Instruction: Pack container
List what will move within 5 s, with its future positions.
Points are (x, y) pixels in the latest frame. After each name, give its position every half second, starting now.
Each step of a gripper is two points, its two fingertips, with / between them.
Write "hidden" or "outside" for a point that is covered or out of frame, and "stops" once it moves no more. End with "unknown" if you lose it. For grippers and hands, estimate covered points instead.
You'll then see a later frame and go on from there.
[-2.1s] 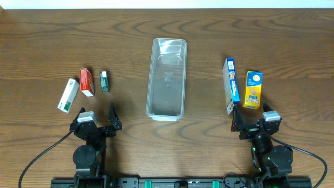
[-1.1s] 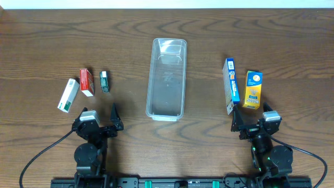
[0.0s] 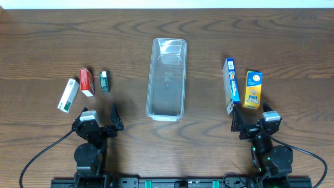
blue and white flat box: (231, 86) (231, 86) (231, 86) (231, 86) (231, 86) (232, 86) (215, 73) (189, 55) (169, 56) (167, 57) (167, 56)
robot's right gripper: (235, 107)/(262, 103) (236, 108)/(266, 100) (234, 74)/(264, 68) (220, 68)/(245, 67) (221, 78)/(241, 79) (230, 83)/(236, 83) (227, 71)/(228, 71) (191, 52)/(191, 52) (169, 55)/(169, 55) stops

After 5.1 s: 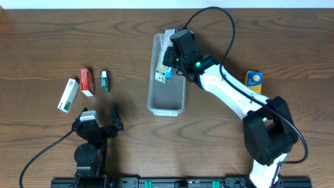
blue and white flat box: (166, 56) (166, 59) (169, 63) (170, 64) (169, 66) (169, 67) stops
robot's right gripper: (169, 55)/(169, 55) (158, 57)/(174, 61) (171, 49)/(190, 51) (191, 42)/(199, 44) (193, 41)/(193, 41) (184, 37)/(184, 37) (183, 46)/(183, 46) (242, 59)/(260, 67) (261, 75)/(282, 87) (251, 80)/(274, 91) (243, 88)/(261, 94)

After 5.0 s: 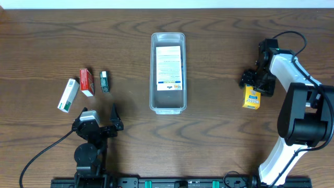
yellow and blue box: (253, 90) (250, 91) (212, 73) (178, 59) (167, 60) (166, 62) (165, 63) (164, 64) stops
robot's right gripper: (243, 88)/(261, 94) (245, 92)/(256, 95) (210, 66)/(223, 66) (163, 56)/(175, 53) (161, 57)/(173, 57) (157, 52)/(178, 51) (171, 54)/(180, 54) (179, 65)/(180, 65) (173, 66)/(173, 66) (172, 69)/(172, 69) (169, 65)/(175, 64)

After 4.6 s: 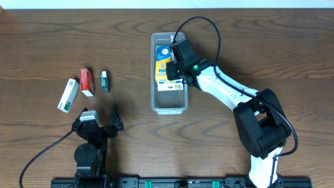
robot's left gripper: (86, 108)/(113, 105) (86, 108)/(113, 105) (86, 108)/(113, 105) (86, 108)/(113, 105) (86, 108)/(113, 105) (70, 102)/(101, 95) (54, 80)/(86, 71) (41, 95)/(70, 80) (36, 105)/(60, 88) (35, 104)/(59, 87) (38, 97)/(62, 87)
robot's right gripper: (172, 69)/(172, 69) (170, 60)/(178, 59) (225, 56)/(242, 60) (250, 67)/(275, 80) stops

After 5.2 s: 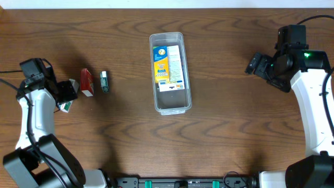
white and green box: (68, 95) (68, 95) (69, 95) (69, 94) (74, 66) (134, 55) (162, 49) (170, 50) (173, 57) (174, 61) (174, 62)
robot's left gripper: (46, 98)/(69, 91) (55, 99)/(75, 94) (63, 99)/(71, 97) (65, 99)/(69, 98) (61, 72)/(64, 71) (135, 59)/(137, 60) (163, 50)/(165, 51) (175, 56)/(177, 55) (175, 64)/(176, 64) (176, 62)/(181, 61) (172, 65)/(192, 62)

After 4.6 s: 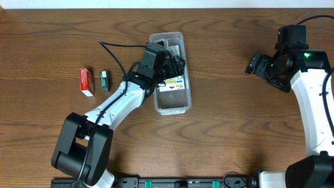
robot's left gripper: (171, 64)/(187, 61) (172, 66)/(192, 63) (180, 62)/(184, 61) (181, 64)/(184, 63) (183, 67)/(183, 67) (182, 67)/(182, 67) (171, 66)/(172, 66) (178, 62)/(179, 62) (183, 67)/(184, 67) (186, 66)/(187, 67) (186, 69)/(188, 69)

